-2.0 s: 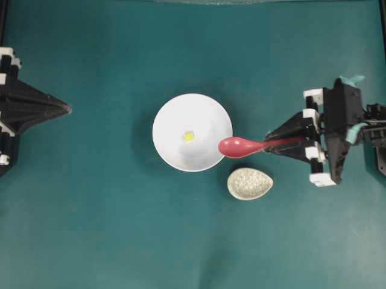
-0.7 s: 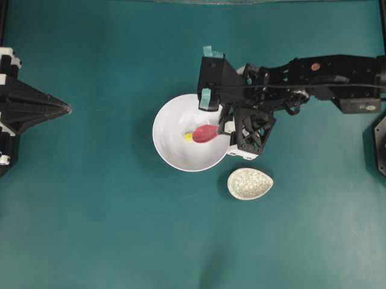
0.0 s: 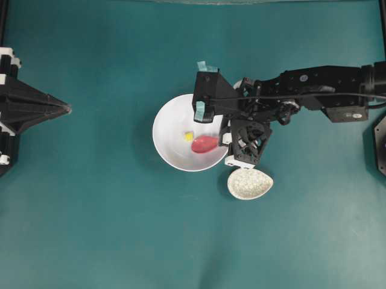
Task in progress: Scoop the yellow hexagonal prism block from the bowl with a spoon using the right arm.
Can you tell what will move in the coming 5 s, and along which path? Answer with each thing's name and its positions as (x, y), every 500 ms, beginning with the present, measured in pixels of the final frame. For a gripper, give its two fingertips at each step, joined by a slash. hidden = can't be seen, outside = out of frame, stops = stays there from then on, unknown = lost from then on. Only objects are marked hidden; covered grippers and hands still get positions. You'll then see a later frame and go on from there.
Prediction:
red spoon: (218, 141) (209, 139) (200, 134) (200, 126) (213, 120) (226, 122) (238, 122) (234, 125) (225, 128) (218, 129) (208, 129)
yellow hexagonal block: (189, 137) (187, 130) (186, 126) hidden (188, 128) (188, 128) (188, 128) (188, 128) (188, 128) (185, 128) (178, 128)
robot's right gripper: (225, 149)/(228, 129) (214, 147)/(217, 127) (200, 139)/(204, 120) (199, 131)/(202, 110) (219, 128)/(221, 105) (228, 128)/(231, 106) (244, 129)/(247, 107) (235, 132)/(238, 111) (225, 137)/(228, 117) (218, 137)/(222, 117) (208, 136)/(212, 116)

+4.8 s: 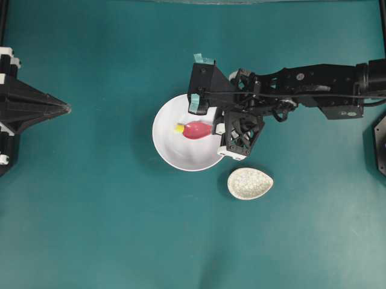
red spoon: (211, 129) (202, 128) (195, 126) (194, 126) (195, 122) (198, 119) (205, 117) (216, 117) (222, 116) stops
yellow hexagonal block: (180, 128) (175, 126) (171, 125) (170, 124) (169, 120) (171, 116) (178, 114) (188, 114) (194, 113) stops
robot's left gripper: (62, 107)/(61, 113) (61, 106)/(61, 113) (62, 107)/(61, 113) (62, 106)/(61, 113) (62, 106)/(61, 113) (62, 106)/(61, 113) (62, 107)/(61, 113) (61, 107)/(61, 113) (62, 107)/(61, 113) (65, 107)/(65, 114) (73, 110)/(72, 116)
robot's right gripper: (212, 136)/(215, 117) (200, 133)/(204, 113) (195, 133)/(199, 113) (195, 133)/(199, 112) (196, 130)/(200, 109) (199, 126)/(203, 106) (208, 125)/(212, 104) (220, 126)/(224, 104) (229, 125)/(232, 103) stops

